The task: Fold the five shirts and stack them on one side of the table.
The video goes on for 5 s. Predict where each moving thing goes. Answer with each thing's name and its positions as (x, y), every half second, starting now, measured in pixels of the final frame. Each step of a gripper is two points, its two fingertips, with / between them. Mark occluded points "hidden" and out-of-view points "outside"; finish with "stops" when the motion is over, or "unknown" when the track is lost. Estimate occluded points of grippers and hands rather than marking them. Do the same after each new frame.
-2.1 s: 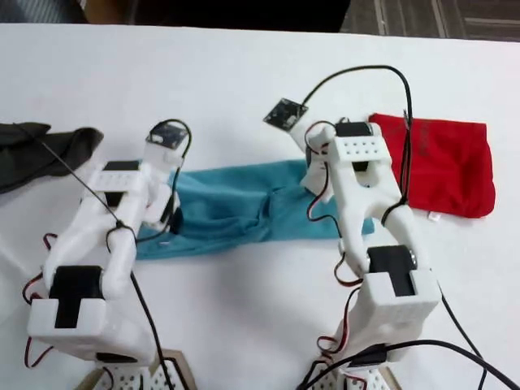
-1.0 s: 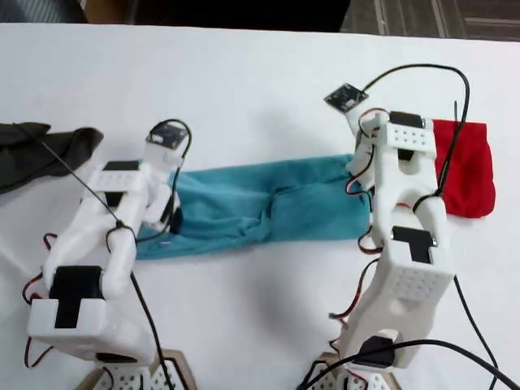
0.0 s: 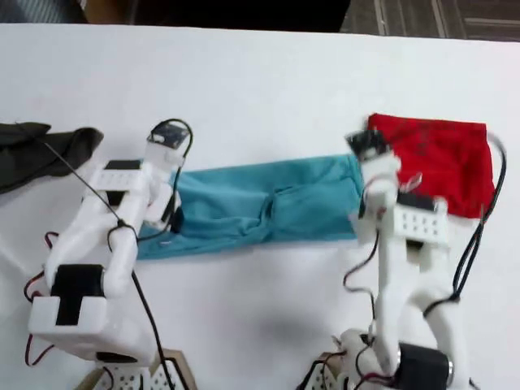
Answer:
teal shirt: (249, 206) (244, 208) (241, 209) (241, 210) (240, 210) (240, 210) (238, 211) (225, 212) (206, 212) (188, 212) (210, 211)
left gripper: (175, 233)/(167, 230) (143, 197)/(134, 195) (158, 265)/(147, 258) (149, 247)/(134, 244) (145, 230)/(119, 229) (151, 229)/(114, 229) (142, 231)/(123, 230) (123, 224)/(116, 222) (104, 214)/(97, 212) (85, 204)/(78, 203) (157, 189)/(149, 186)
right gripper: (369, 234)/(387, 232) (355, 253)/(371, 250) (355, 253)/(371, 250) (355, 253)/(371, 250) (355, 253)/(371, 250) (355, 253)/(371, 250) (355, 253)/(371, 250) (358, 258)/(374, 255) (362, 266)/(379, 264) (367, 275)/(383, 273) (377, 275)/(394, 276)

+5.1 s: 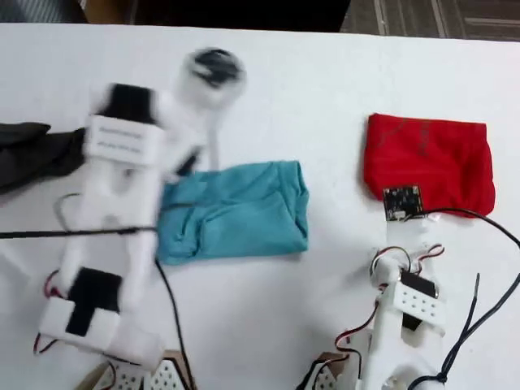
teal shirt: (219, 211) (245, 214) (243, 212) (244, 213) (245, 214) (245, 214) (245, 214) (247, 216) (251, 219) stops
left gripper: (183, 185)/(175, 181) (254, 196)/(247, 191) (262, 206)/(232, 189) (169, 189)/(147, 184) (104, 223)/(89, 224) (84, 254)/(72, 255) stops
right gripper: (380, 275)/(396, 276) (380, 275)/(396, 276) (380, 275)/(396, 276) (361, 254)/(379, 250) (312, 217)/(332, 208) (246, 204)/(267, 187) (227, 222)/(243, 206) (251, 236)/(259, 229) (292, 226)/(304, 219) (315, 196)/(332, 188) (306, 199)/(320, 192)

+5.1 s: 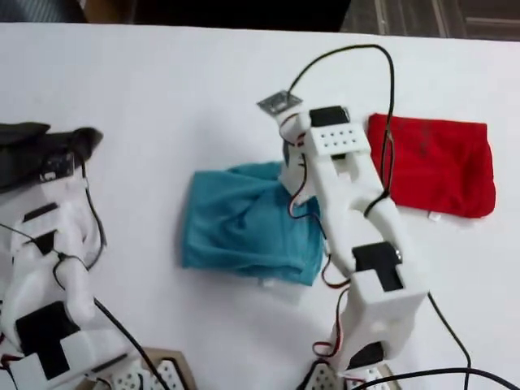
teal shirt: (253, 221) (254, 216) (259, 207) (260, 207) (260, 207) (260, 208) (261, 208) (261, 210) (261, 211) (262, 209) (265, 205)
right gripper: (304, 200)/(318, 193) (301, 179)/(310, 175) (307, 162)/(316, 158) (309, 178)/(319, 173) (302, 215)/(311, 209) (305, 235)/(314, 229) (312, 235)/(321, 229) (309, 227)/(318, 221) (306, 219)/(315, 214) (302, 213)/(311, 207) (306, 203)/(315, 198)

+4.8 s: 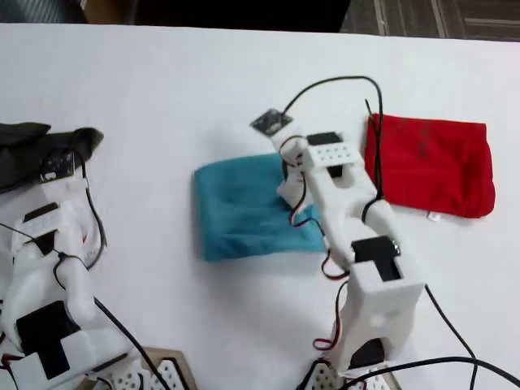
teal shirt: (262, 206) (268, 205) (268, 205) (267, 206) (267, 206) (275, 199) (288, 193) (296, 195) stops
left gripper: (83, 256)/(71, 258) (83, 256)/(71, 258) (83, 256)/(71, 258) (83, 256)/(71, 258) (83, 256)/(71, 258) (83, 256)/(71, 258) (83, 256)/(71, 258) (83, 256)/(71, 257) (122, 230)/(108, 230) (208, 199)/(187, 193) (253, 202)/(225, 191)
right gripper: (299, 210)/(308, 204) (317, 194)/(326, 189) (310, 197)/(319, 193) (303, 210)/(313, 206) (305, 208)/(314, 204) (322, 190)/(331, 187) (344, 176)/(353, 173) (337, 180)/(347, 177) (345, 175)/(359, 172) (393, 196)/(409, 198) (401, 243)/(416, 247)

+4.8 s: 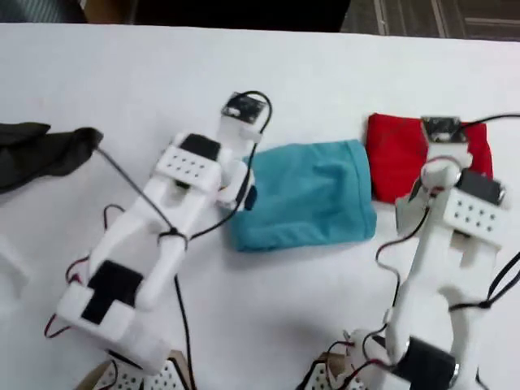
teal shirt: (297, 196) (298, 197) (294, 198) (292, 197) (276, 199) (260, 200) (260, 200) (259, 200) (255, 203) (249, 206) (245, 207)
left gripper: (249, 210)/(223, 199) (252, 197)/(228, 188) (233, 208)/(225, 204) (228, 202)/(221, 197) (208, 199)/(200, 196) (187, 197)/(179, 194) (199, 218)/(191, 214) (185, 205)/(177, 201) (195, 221)/(186, 217) (192, 230)/(184, 226) (181, 220)/(172, 217)
right gripper: (408, 231)/(422, 235) (394, 255)/(409, 259) (394, 256)/(409, 260) (394, 256)/(409, 260) (394, 256)/(409, 260) (394, 256)/(409, 260) (394, 255)/(409, 259) (392, 254)/(406, 257) (389, 252)/(404, 255) (387, 249)/(402, 252) (374, 239)/(390, 240)

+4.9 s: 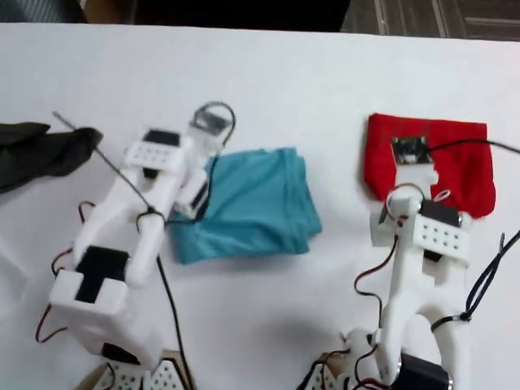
teal shirt: (245, 206) (245, 207) (245, 208) (245, 208) (246, 208) (251, 209) (254, 210) (262, 205) (274, 197) (283, 192) (280, 199)
left gripper: (188, 222)/(180, 219) (152, 211)/(143, 209) (116, 200)/(107, 199) (115, 202)/(106, 201) (115, 200)/(106, 200) (112, 190)/(103, 189) (111, 184)/(102, 184) (108, 190)/(99, 190) (102, 194)/(93, 195) (97, 198)/(88, 199) (113, 197)/(103, 197)
right gripper: (384, 245)/(400, 247) (333, 214)/(349, 211) (282, 184)/(298, 175) (264, 190)/(283, 180) (266, 197)/(279, 190) (273, 202)/(283, 197) (278, 204)/(286, 199) (293, 194)/(302, 190) (318, 178)/(327, 174) (331, 167)/(340, 163) (313, 172)/(326, 168)

